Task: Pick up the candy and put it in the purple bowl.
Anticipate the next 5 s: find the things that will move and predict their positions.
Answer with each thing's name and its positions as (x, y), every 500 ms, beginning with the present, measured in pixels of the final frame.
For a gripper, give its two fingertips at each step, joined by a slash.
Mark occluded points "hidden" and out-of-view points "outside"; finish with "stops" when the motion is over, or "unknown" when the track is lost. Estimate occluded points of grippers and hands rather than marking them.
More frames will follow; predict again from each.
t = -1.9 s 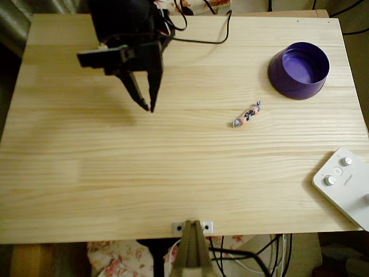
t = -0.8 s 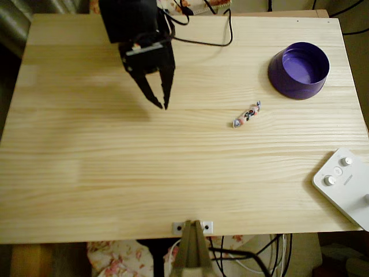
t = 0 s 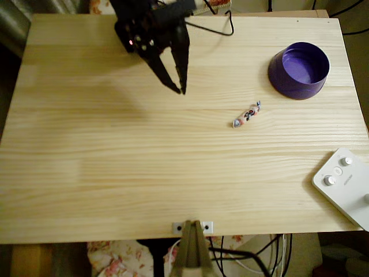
gripper: (183, 94)/(182, 94) (196, 81)/(196, 81) (222, 82)/(221, 82) (237, 91)/(237, 91) (242, 99)/(243, 100) (253, 103)/(254, 104) (251, 103)/(264, 117) (246, 109)/(257, 123) (241, 111)/(250, 123) (245, 116)/(249, 122) (242, 114)/(246, 120)

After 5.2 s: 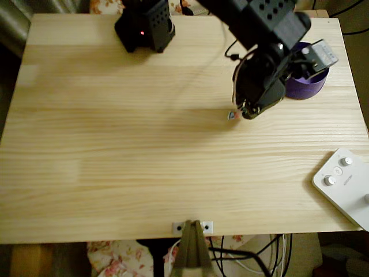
wrapped candy: (244, 110) (264, 78) (294, 61) (320, 46) (325, 48) (306, 67) (301, 70) stops
gripper: (241, 109)/(245, 115) (260, 80)/(264, 87) (290, 62)/(293, 69) (316, 48)/(318, 54) (323, 49)/(324, 55) (313, 56)/(316, 70) (304, 60)/(307, 72) (294, 69)/(294, 70) (249, 102)/(249, 102) (200, 117)/(199, 118) (169, 120)/(168, 121)

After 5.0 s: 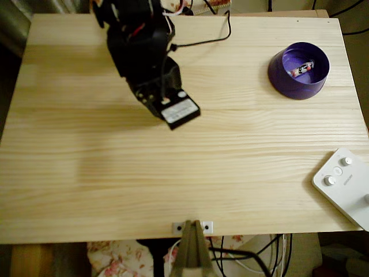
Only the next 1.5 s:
gripper: (169, 120)/(168, 121) (155, 120)/(154, 120) (147, 114)/(147, 114) (147, 113)/(147, 113)

